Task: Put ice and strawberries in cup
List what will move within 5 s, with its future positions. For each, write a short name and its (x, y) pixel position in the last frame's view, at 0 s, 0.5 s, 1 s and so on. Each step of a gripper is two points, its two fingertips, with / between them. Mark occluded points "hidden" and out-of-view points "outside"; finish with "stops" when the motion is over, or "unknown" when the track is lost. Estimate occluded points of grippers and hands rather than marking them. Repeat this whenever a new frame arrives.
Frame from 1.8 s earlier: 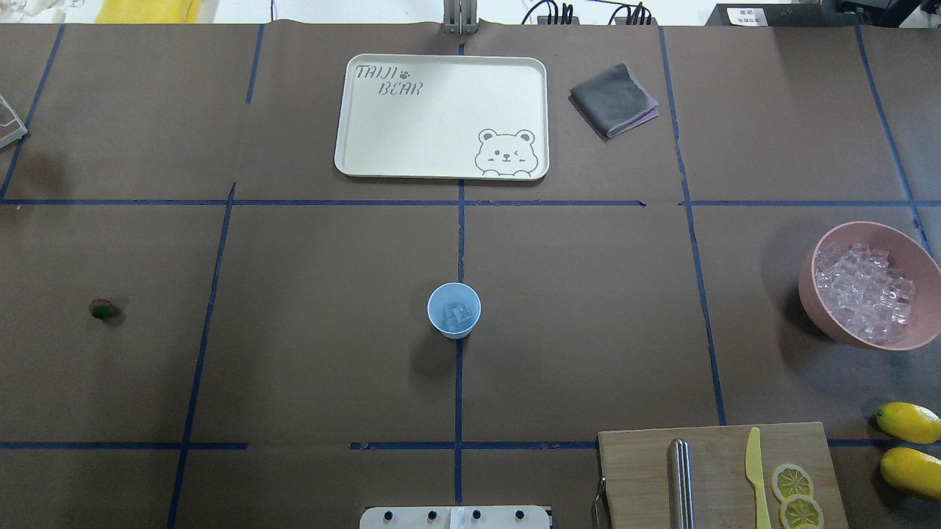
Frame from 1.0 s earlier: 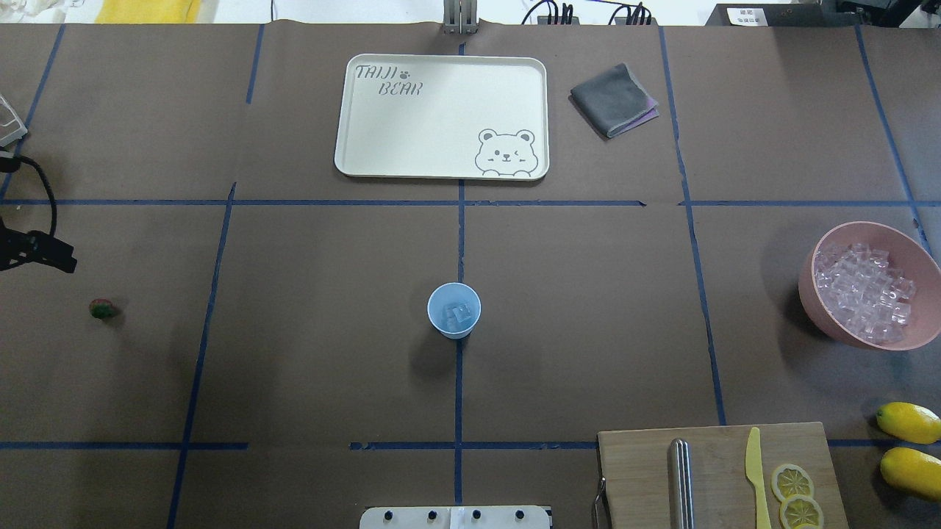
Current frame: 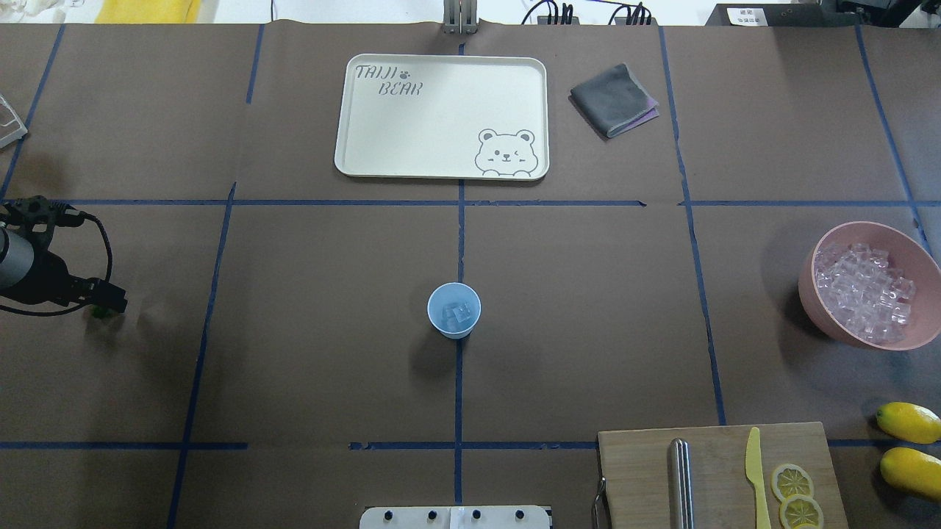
red strawberry with green top: (104, 309) hidden hidden hidden hidden hidden hidden hidden hidden hidden (450, 306)
robot's left gripper: (74, 301)/(126, 307) (81, 309)/(129, 314) (99, 313)/(119, 315) (107, 309)/(125, 311) (102, 306)/(125, 307) (192, 290)/(216, 292) (335, 292)/(358, 292) (415, 293)/(437, 291) (441, 300)/(463, 298) (430, 301)/(474, 297) (387, 292)/(447, 289)

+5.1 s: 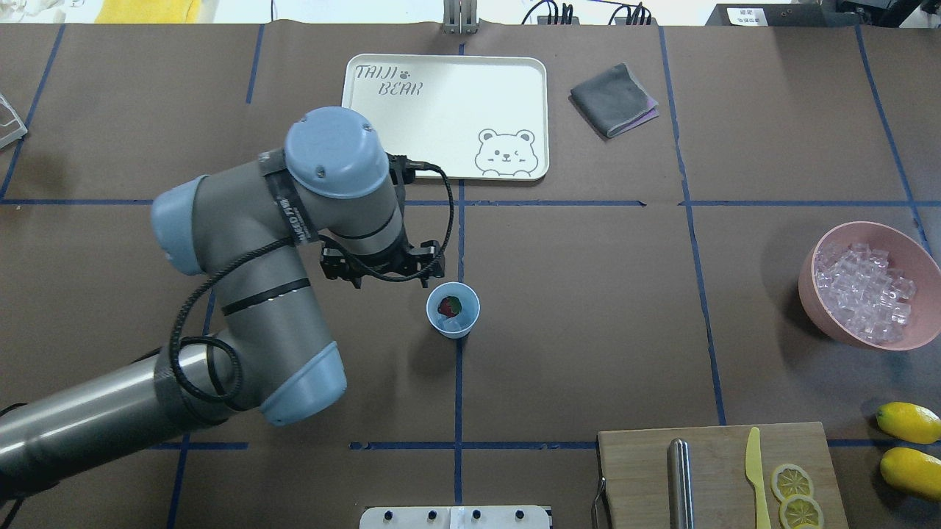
robot's left gripper: (357, 280)/(417, 280) (210, 207)/(268, 222) outside/(56, 172) outside outside outside outside outside stops

